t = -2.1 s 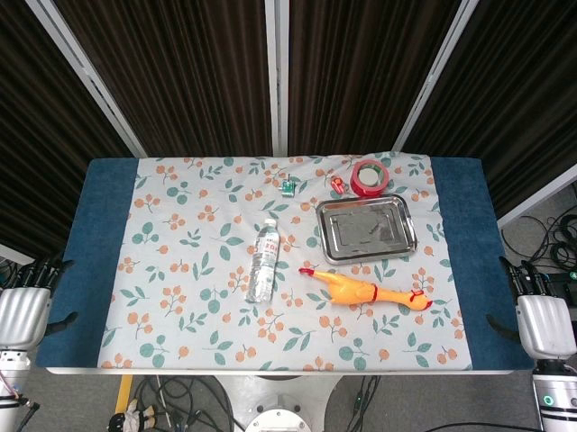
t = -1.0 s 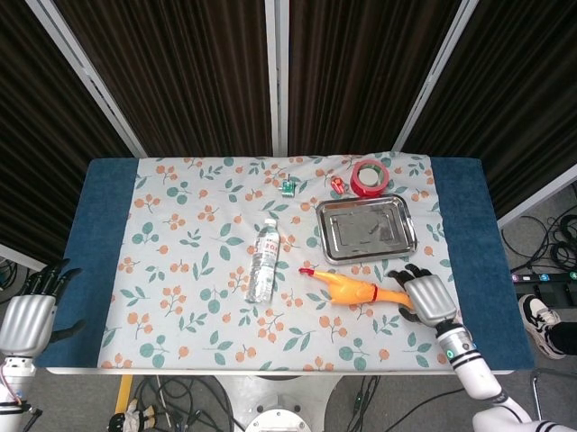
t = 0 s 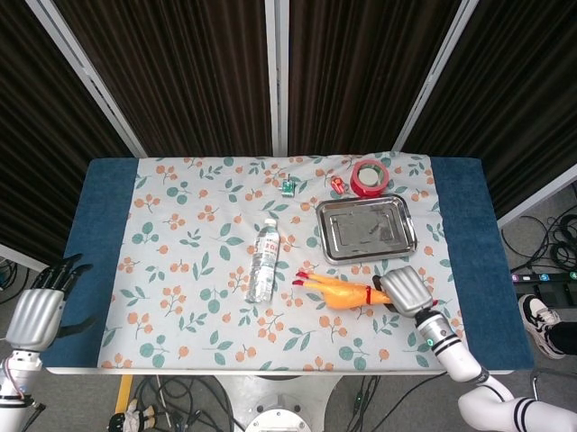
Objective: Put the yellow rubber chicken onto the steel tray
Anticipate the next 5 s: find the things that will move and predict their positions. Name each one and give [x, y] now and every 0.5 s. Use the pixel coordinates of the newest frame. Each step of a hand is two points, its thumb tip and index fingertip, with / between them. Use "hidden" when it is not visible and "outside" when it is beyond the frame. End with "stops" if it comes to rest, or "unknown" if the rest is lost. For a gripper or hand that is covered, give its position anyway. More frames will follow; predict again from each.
yellow rubber chicken: [362, 294] [323, 279] [273, 261] [240, 246] [228, 242] [224, 243] [222, 244] [222, 244] [222, 239] stops
left robot hand: [96, 317]/[93, 266] [157, 288]/[160, 232] [192, 275]/[199, 217] [197, 272]/[205, 214] [199, 266]/[206, 214] [202, 260]/[206, 217] [202, 256]/[201, 227] [204, 255]/[198, 234] [208, 258]/[200, 211] [206, 256]/[203, 207] [204, 251]/[201, 220]
right robot hand: [386, 304]/[374, 280] [351, 279]/[338, 257] [305, 263]/[292, 238] [272, 255]/[260, 227] [258, 254]/[247, 225] [251, 256]/[241, 227] [248, 260]/[240, 231] [249, 257]/[243, 229] stops

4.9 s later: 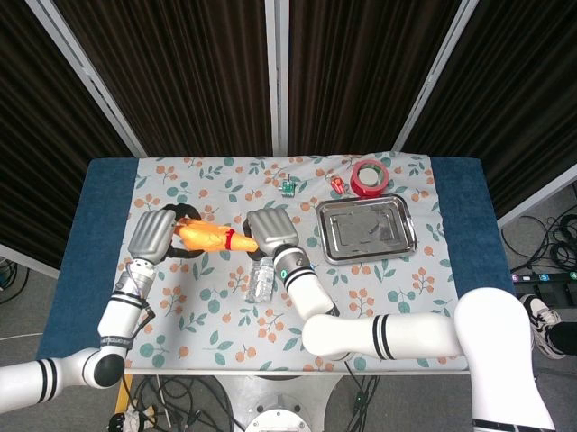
yellow rubber chicken: [224, 239] [223, 239] [225, 236] [223, 238] [224, 237] [228, 235] [238, 232] [274, 207] [339, 209] [364, 221] [370, 227]
left robot hand: [204, 251]/[201, 220] [203, 252]/[199, 221] [210, 253]/[201, 196] [204, 255]/[202, 201] [199, 251]/[203, 218] [205, 249]/[203, 218] [204, 253]/[200, 208] [179, 255]/[179, 202] [161, 261]/[158, 209] [151, 263]/[144, 211] [141, 261]/[133, 208]
right robot hand: [250, 256]/[244, 227] [252, 255]/[246, 225] [252, 252]/[248, 223] [248, 255]/[245, 227] [249, 255]/[247, 227] [249, 249]/[250, 225] [259, 243]/[259, 222] [293, 230]/[298, 203] [355, 228]/[355, 203] [377, 238]/[377, 213] [390, 251]/[380, 207]

